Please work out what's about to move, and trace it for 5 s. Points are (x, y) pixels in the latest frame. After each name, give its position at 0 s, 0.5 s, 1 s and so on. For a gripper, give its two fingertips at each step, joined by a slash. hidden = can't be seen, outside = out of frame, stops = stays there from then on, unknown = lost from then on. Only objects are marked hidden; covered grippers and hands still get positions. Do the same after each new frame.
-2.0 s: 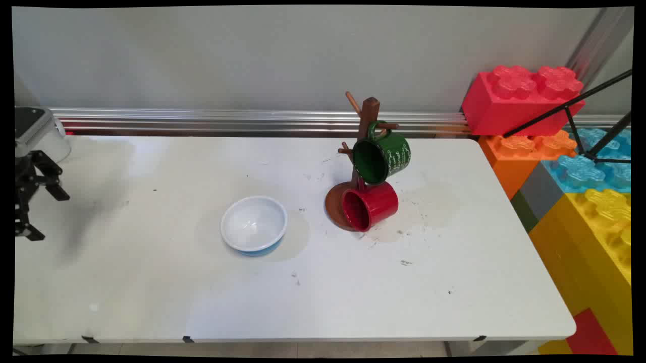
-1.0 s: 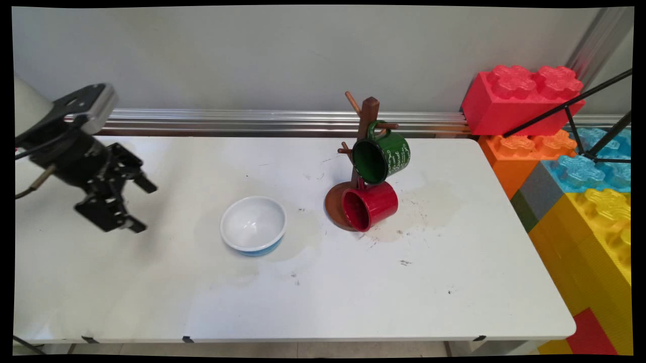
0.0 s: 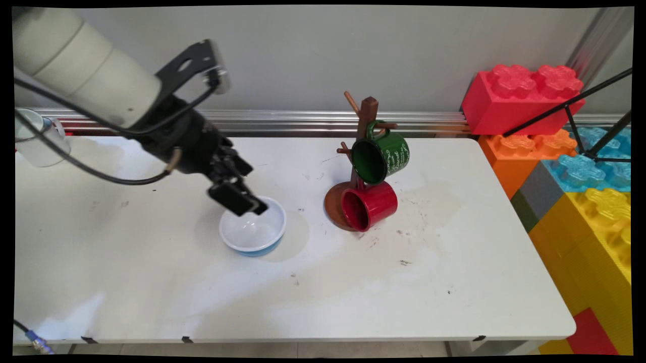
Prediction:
black robot gripper: (263, 209)/(250, 169) (324, 197)/(302, 169) (353, 195)/(335, 167) (379, 191)/(360, 165) (395, 190)/(372, 162) (404, 196)/(382, 165) (414, 196)/(389, 164) (412, 187)/(390, 164) (404, 182)/(389, 166) (392, 178)/(387, 170) (391, 178)/(387, 171)

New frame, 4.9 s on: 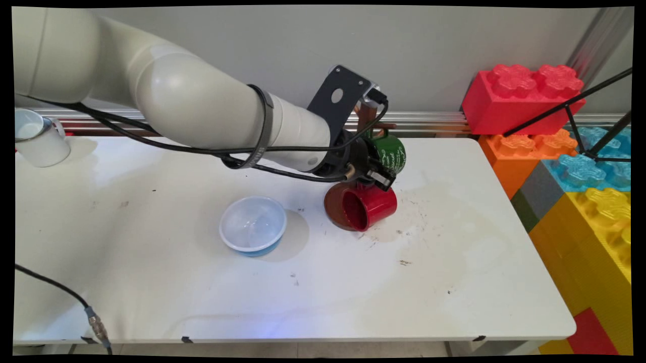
green mug with white lettering: (378, 157) (388, 155) (404, 153) (410, 155) (401, 159) (370, 167) (313, 179) (252, 167) (224, 142) (241, 147) (259, 156)
black robot gripper: (390, 178)/(386, 171) (400, 177)/(396, 170) (415, 176)/(411, 169) (419, 177)/(415, 170) (408, 182)/(404, 174) (373, 190)/(371, 183) (309, 202)/(309, 194) (246, 187)/(246, 180) (214, 160)/(216, 154) (230, 163)/(232, 157) (247, 169)/(250, 164)

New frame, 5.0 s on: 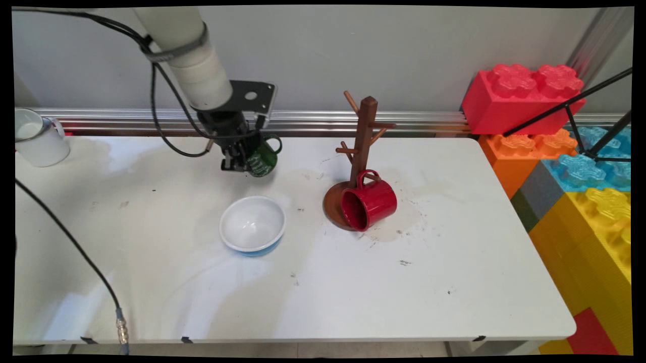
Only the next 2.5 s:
green mug with white lettering: (259, 156) (266, 167) (264, 176) (264, 179) stops
black robot gripper: (247, 169)/(250, 164) (253, 179)/(256, 174) (251, 188)/(254, 183) (251, 191)/(254, 186) (250, 192)/(253, 187) (245, 197)/(258, 184)

